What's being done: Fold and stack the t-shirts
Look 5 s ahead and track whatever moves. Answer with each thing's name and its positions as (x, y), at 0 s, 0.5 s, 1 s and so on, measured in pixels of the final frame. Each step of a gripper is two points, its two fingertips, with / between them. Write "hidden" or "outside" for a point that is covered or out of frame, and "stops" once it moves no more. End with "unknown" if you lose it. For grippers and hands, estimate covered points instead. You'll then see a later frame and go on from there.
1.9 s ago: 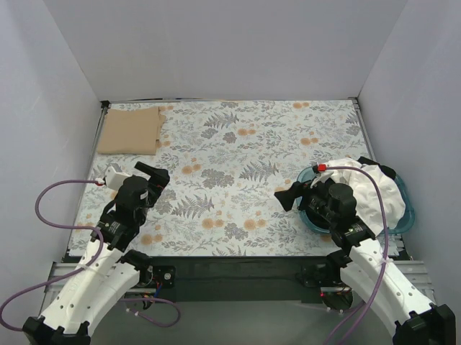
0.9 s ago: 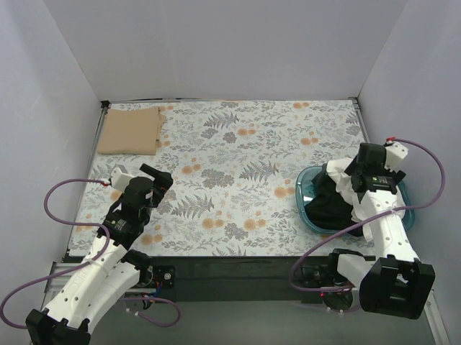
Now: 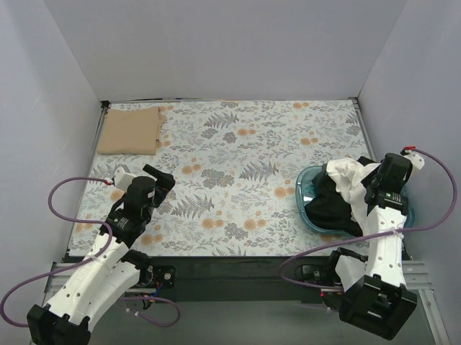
white t-shirt with robot arm print: (367, 191) (363, 172) (324, 135) (231, 121) (220, 151) (228, 166) (229, 167) (229, 167) (227, 169) (214, 181) (210, 184)
robot's left gripper: (155, 194)/(171, 175) (157, 194)/(173, 175) (159, 192)/(175, 173) (160, 191)/(176, 174) (161, 192)/(177, 174) (165, 197)/(184, 180) (179, 205)/(198, 190) (191, 196)/(199, 190) (196, 192)/(197, 191) (164, 190)/(165, 189) (149, 198)/(150, 196)
robot's right gripper: (373, 179)/(373, 179) (396, 135)/(396, 135) (325, 66)/(325, 66) (222, 55)/(222, 55) (248, 125)/(248, 125) (266, 158)/(288, 155) (274, 155)/(298, 154) (280, 166)/(303, 164) (280, 166)/(303, 164) (259, 183)/(279, 174) (247, 209)/(266, 196)

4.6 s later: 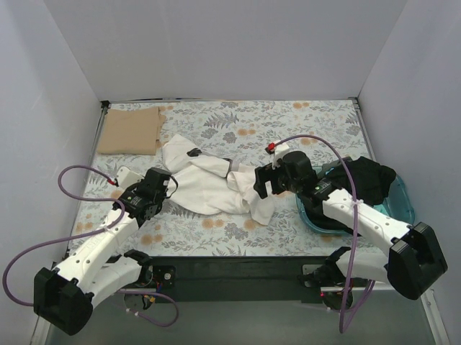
white t-shirt with robot arm print: (212, 183) (210, 184) (207, 185) (206, 185) (210, 173) (225, 141) (219, 141) (212, 173) (216, 85) (223, 147) (225, 162)
robot's left gripper: (157, 192)/(157, 191) (150, 198)/(151, 197) (152, 197)/(153, 195) (152, 196)/(153, 195) (158, 162)/(159, 161) (139, 101)/(140, 100) (58, 81)/(59, 79) (105, 43)/(106, 42) (96, 28)/(97, 27) (132, 152)/(132, 151) (133, 197)/(143, 173)
robot's right gripper: (254, 186)/(274, 176) (245, 224)/(263, 211) (251, 233)/(263, 225) (259, 223)/(259, 223) (284, 162)/(284, 162) (309, 105)/(309, 105) (359, 73)/(359, 73) (323, 49)/(323, 49) (330, 23)/(330, 23) (314, 133)/(314, 133) (302, 168)/(325, 167)

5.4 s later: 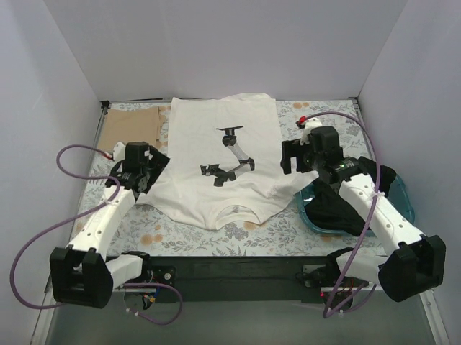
white t-shirt with robot arm print: (225, 162) (225, 164) (225, 177) (229, 191) (232, 196) (232, 196) (229, 197) (227, 199) (226, 202) (224, 201) (224, 197)
robot's left gripper: (152, 180)/(166, 160) (182, 197)/(200, 182) (222, 224)/(243, 216) (267, 242)/(288, 247) (216, 188)/(240, 180) (183, 174)/(201, 159) (174, 190)/(190, 172) (176, 227)/(190, 207) (160, 241)/(178, 220) (168, 195)/(184, 174) (168, 185)/(184, 167)
robot's right gripper: (281, 163)/(304, 158) (254, 188)/(274, 183) (239, 176)/(258, 171) (217, 177)/(228, 165) (249, 157)/(269, 148) (253, 199)/(273, 192) (249, 196)/(269, 190) (262, 167)/(282, 166) (266, 150)/(286, 149) (241, 132)/(257, 126) (255, 139)/(256, 138)

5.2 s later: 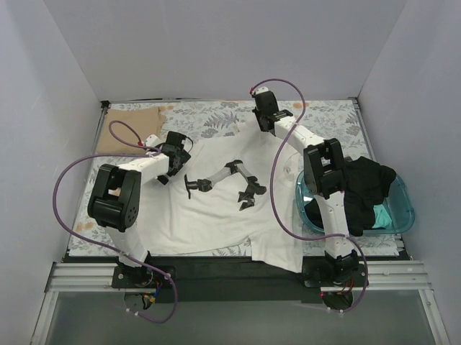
white t-shirt with robot arm print: (223, 196) (225, 195) (226, 193) (226, 193) (228, 192) (228, 192) (230, 189) (233, 179) (233, 167) stops
robot's left gripper: (166, 178)/(181, 160) (165, 173)/(181, 157) (164, 173)/(180, 157) (164, 173)/(180, 157) (165, 174)/(181, 157) (166, 167)/(183, 151) (169, 155)/(186, 142) (173, 132)/(191, 120) (176, 129)/(194, 117) (177, 142)/(197, 129) (172, 192)/(191, 176)
robot's right gripper: (268, 125)/(270, 124) (263, 124)/(282, 115) (271, 127)/(291, 128) (270, 140)/(288, 145) (299, 151)/(318, 160) (271, 136)/(290, 138) (276, 138)/(294, 141) (280, 123)/(298, 126) (281, 120)/(298, 123) (266, 140)/(288, 138) (264, 182)/(285, 180)

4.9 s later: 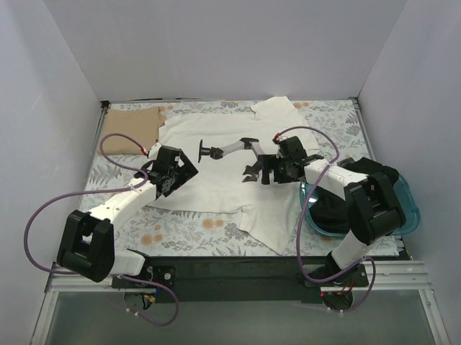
white t-shirt with robot arm print: (233, 165) (233, 165) (233, 165) (233, 165) (233, 167) (233, 167) (232, 179) (232, 180) (231, 172) (230, 166) (229, 164)
robot's left gripper: (175, 186)/(195, 171) (161, 200)/(178, 180) (142, 221)/(153, 199) (145, 203)/(147, 199) (147, 207)/(147, 206) (148, 209)/(148, 208) (144, 214)/(145, 213) (141, 225)/(141, 224) (144, 204)/(145, 203) (148, 184)/(148, 183) (150, 176)/(151, 175)
robot's right gripper: (263, 181)/(284, 179) (263, 178)/(284, 174) (245, 208)/(264, 196) (256, 229)/(274, 215) (263, 250)/(276, 236) (272, 242)/(273, 241) (280, 249)/(280, 249) (283, 252)/(283, 252) (282, 211)/(282, 211) (287, 183)/(287, 183) (284, 163)/(284, 163)

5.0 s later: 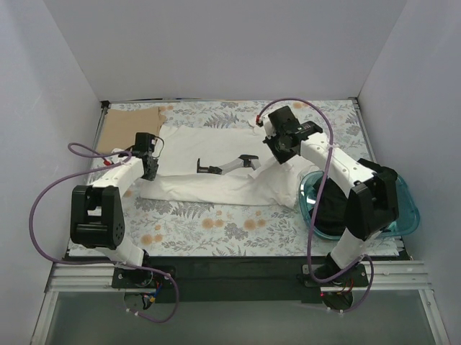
white t-shirt with robot arm print: (229, 164) (229, 162) (229, 162) (226, 170) (220, 190) (218, 197) stops
robot's left gripper: (151, 174)/(152, 172) (149, 176)/(156, 157) (158, 177)/(168, 158) (159, 191)/(169, 172) (143, 222)/(152, 199) (133, 233)/(141, 209) (131, 233)/(138, 210) (128, 233)/(134, 209) (132, 217)/(137, 192) (135, 174)/(144, 154) (141, 167)/(147, 158)
robot's right gripper: (281, 159)/(281, 159) (269, 152)/(282, 143) (261, 177)/(279, 168) (257, 196)/(275, 188) (250, 222)/(268, 212) (250, 232)/(269, 222) (267, 240)/(289, 236) (278, 237)/(301, 232) (263, 230)/(283, 221) (262, 195)/(284, 187) (268, 191)/(290, 185)

